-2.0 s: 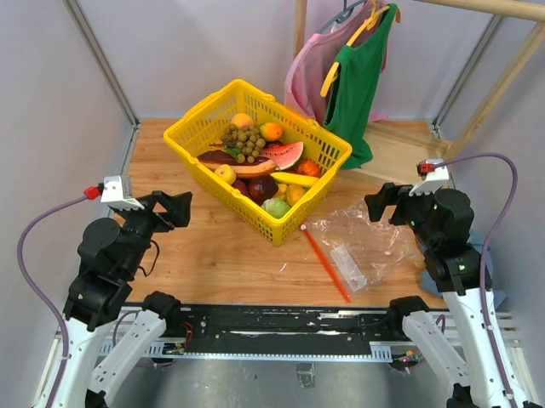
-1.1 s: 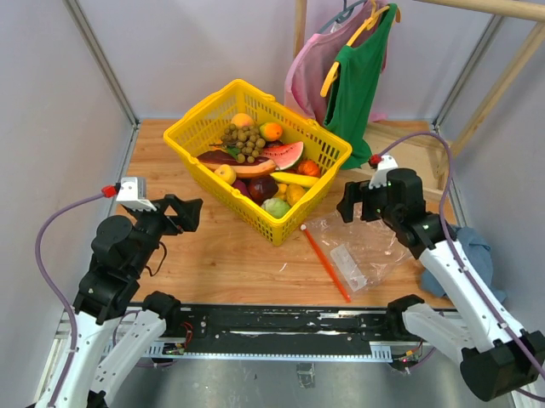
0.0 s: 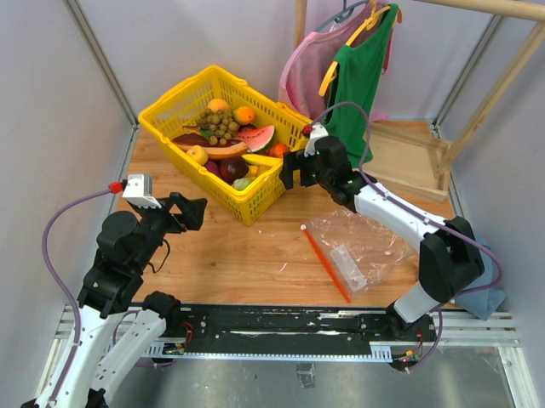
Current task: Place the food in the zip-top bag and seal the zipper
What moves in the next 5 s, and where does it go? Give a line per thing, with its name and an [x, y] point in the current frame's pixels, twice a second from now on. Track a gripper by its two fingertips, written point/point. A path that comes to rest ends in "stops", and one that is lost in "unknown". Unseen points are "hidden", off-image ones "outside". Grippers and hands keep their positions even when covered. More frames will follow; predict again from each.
clear zip-top bag with orange zipper: [359, 248] [359, 248] [359, 248] [357, 247] [359, 245] [358, 240] [340, 232] [327, 226] [328, 224] [328, 222] [322, 218]
robot's left gripper: [176, 198]/[205, 197] [179, 199]/[208, 198] [191, 207]/[217, 207] [207, 224]/[230, 222] [209, 235]/[231, 231] [217, 241]/[237, 236] [237, 243]/[256, 240] [262, 233]/[284, 231] [285, 221]/[306, 220] [293, 217]/[307, 218] [294, 223]/[295, 223]
robot's right gripper: [280, 175]/[306, 168] [281, 179]/[306, 170] [305, 214]/[332, 203] [320, 257]/[342, 245] [329, 261]/[338, 254] [334, 250]/[334, 250] [318, 232]/[318, 232] [311, 227]/[311, 227] [308, 222]/[308, 222] [308, 222]/[309, 222] [311, 214]/[311, 214]

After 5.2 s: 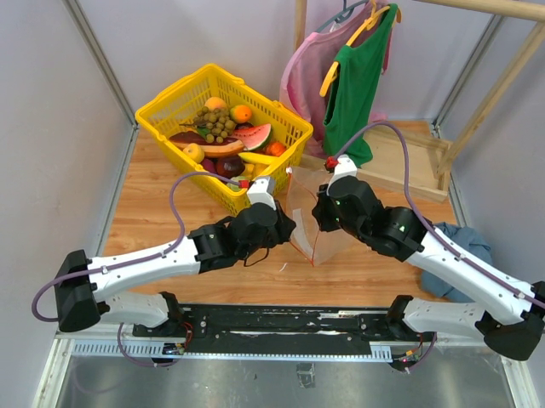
clear zip-top bag with orange zipper: [320, 216] [311, 215] [311, 213] [314, 209] [321, 207] [329, 211] [334, 210] [345, 206] stops
robot's left gripper: [295, 222]/[295, 222] [299, 219]/[299, 219] [300, 217]/[300, 217] [289, 218]/[289, 218] [297, 220]/[297, 220] [309, 223]/[309, 223] [297, 213]/[307, 214] [285, 194]/[313, 200] [230, 144]/[263, 144] [222, 154]/[251, 157] [217, 164]/[245, 166]
robot's right gripper: [314, 211]/[314, 211] [311, 212]/[318, 210] [317, 218]/[319, 217] [346, 201]/[347, 201] [349, 203]/[349, 203] [345, 208]/[345, 208] [356, 203]/[357, 203] [356, 199]/[356, 199] [354, 197]/[354, 197] [352, 198]/[352, 197] [349, 198]/[349, 198]

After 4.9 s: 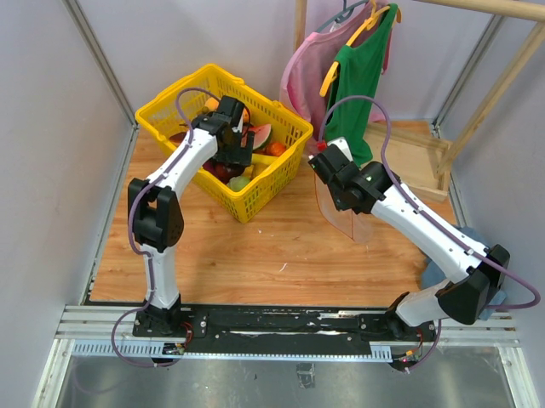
clear zip-top bag with orange zipper: [343, 205] [342, 204] [342, 203] [340, 203] [339, 203] [336, 201] [328, 199] [319, 195] [312, 194] [315, 196] [329, 205]
dark red apple: [229, 167] [229, 167] [229, 167] [228, 167] [228, 160] [236, 153] [255, 156] [273, 164] [282, 175] [288, 185] [290, 198]
robot's left gripper: [217, 162]/[245, 165] [219, 164]/[245, 167] [220, 160]/[245, 162] [218, 171]/[246, 173] [222, 173]/[246, 174] [218, 151]/[244, 151] [241, 153]/[263, 154] [276, 171]/[294, 181] [288, 168]/[303, 189] [293, 181]/[306, 203] [292, 191]/[305, 213]
robot's right gripper: [349, 198]/[349, 198] [347, 198]/[347, 198] [345, 198]/[345, 198] [343, 198]/[343, 198] [342, 199]/[342, 199] [342, 198]/[342, 198] [334, 196]/[334, 196] [319, 195]/[319, 195] [310, 195]/[310, 195] stops

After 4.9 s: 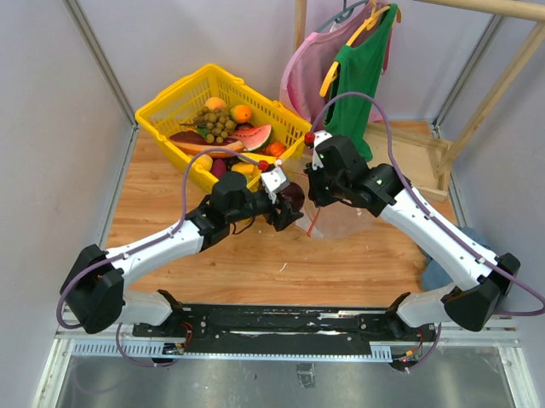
clear zip-top bag with orange zipper: [329, 204] [332, 207] [329, 211] [321, 209] [318, 205] [316, 202] [314, 200] [321, 195] [328, 190] stops
dark red apple: [290, 196] [290, 203] [293, 213] [304, 222] [319, 225] [327, 226] [320, 224] [327, 218] [334, 212] stops
robot's left gripper: [291, 192]/[304, 214] [293, 191]/[308, 217] [292, 190]/[306, 209] [292, 185]/[309, 199] [273, 168]/[298, 177] [278, 196]/[294, 199] [290, 195]/[291, 195] [292, 195]/[293, 195] [283, 177]/[301, 180] [229, 149]/[256, 148] [205, 142]/[235, 145]
robot's right gripper: [310, 195]/[310, 195] [308, 199]/[308, 199] [309, 205]/[309, 205] [310, 206]/[310, 206] [315, 200]/[315, 200] [314, 200]/[314, 200] [336, 195]/[336, 195] [350, 188]/[350, 188] [348, 186]/[348, 186] [347, 185]/[347, 185] [342, 187]/[342, 187]

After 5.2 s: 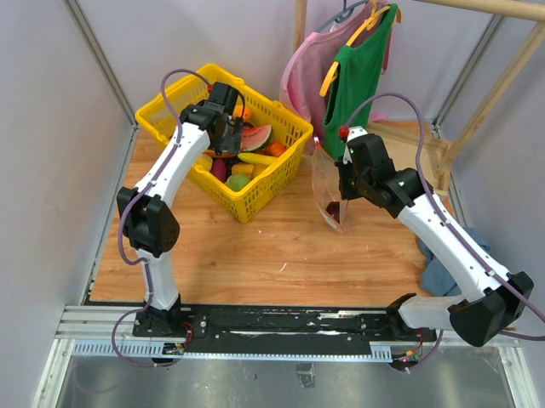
clear zip-top bag with orange zipper: [330, 187] [330, 187] [330, 187] [328, 187] [327, 187] [326, 186] [322, 184] [320, 185] [317, 188] [316, 191] [315, 196]
dark red apple: [336, 212] [336, 212] [336, 212] [334, 212] [334, 212] [332, 211] [324, 209] [324, 210] [320, 212] [320, 215] [322, 217]
small yellow fruit: [202, 163] [202, 163] [202, 163] [204, 166] [209, 158] [213, 151] hidden hidden [310, 179] [314, 194] [321, 218]
robot's left gripper: [198, 147]/[228, 151] [196, 159]/[224, 163] [193, 159]/[221, 163] [193, 163]/[215, 166] [199, 159]/[219, 160] [207, 144]/[228, 144] [247, 146]/[265, 147] [293, 158]/[307, 167] [313, 167]/[326, 181] [308, 177]/[323, 189] [305, 178]/[324, 193]
robot's right gripper: [341, 187]/[341, 187] [338, 186]/[338, 186] [337, 186]/[338, 186] [336, 186]/[336, 186] [335, 186]/[335, 186] [335, 185]/[335, 185] [334, 181]/[334, 181] [332, 182]/[332, 182] [327, 184]/[328, 184] [324, 187]/[324, 186] [322, 189]/[323, 189]

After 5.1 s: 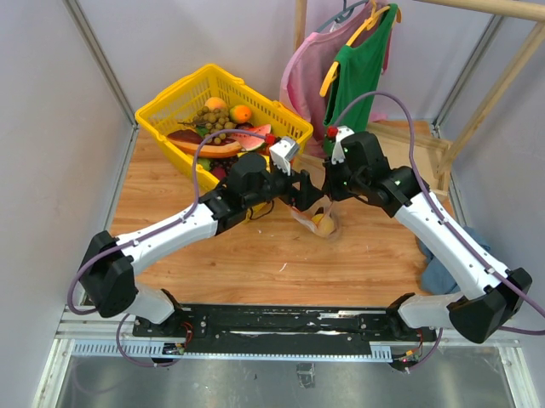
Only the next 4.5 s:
orange and green mango: [241, 114] [241, 114] hidden hidden hidden hidden hidden hidden [246, 148] [248, 160]
robot's left gripper: [303, 178]/[324, 192] [284, 157]/[311, 170] [234, 132]/[266, 134] [227, 124]/[256, 125] [229, 115]/[253, 124] [233, 115]/[248, 123] [233, 112]/[245, 117] [230, 108]/[244, 112] [236, 132]/[241, 132] [231, 139]/[258, 144]

